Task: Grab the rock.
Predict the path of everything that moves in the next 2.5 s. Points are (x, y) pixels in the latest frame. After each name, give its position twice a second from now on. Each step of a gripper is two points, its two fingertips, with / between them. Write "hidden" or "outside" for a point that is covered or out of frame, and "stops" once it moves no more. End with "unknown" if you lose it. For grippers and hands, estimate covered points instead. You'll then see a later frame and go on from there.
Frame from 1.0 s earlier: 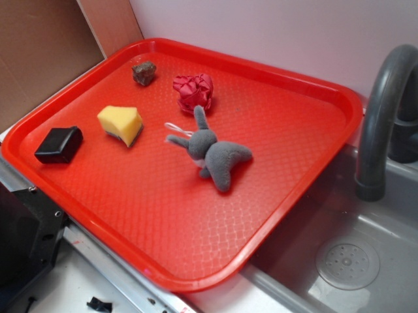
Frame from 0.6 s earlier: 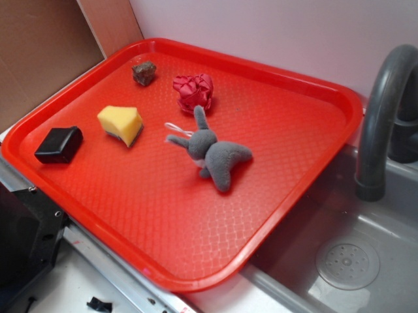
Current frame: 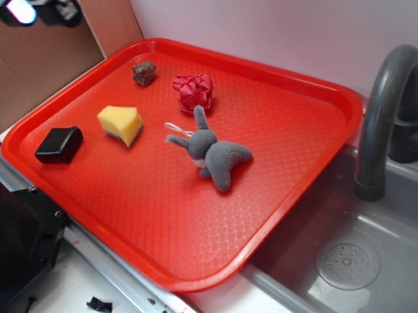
small brown rock: (144, 73) (144, 73) (144, 73) (140, 67) (120, 37) (99, 7)
robot's right gripper: (35, 20)/(71, 20) (91, 46)/(126, 45) (122, 64)/(155, 64) (132, 77)/(161, 79) (127, 71)/(153, 74) (96, 14)/(129, 16)

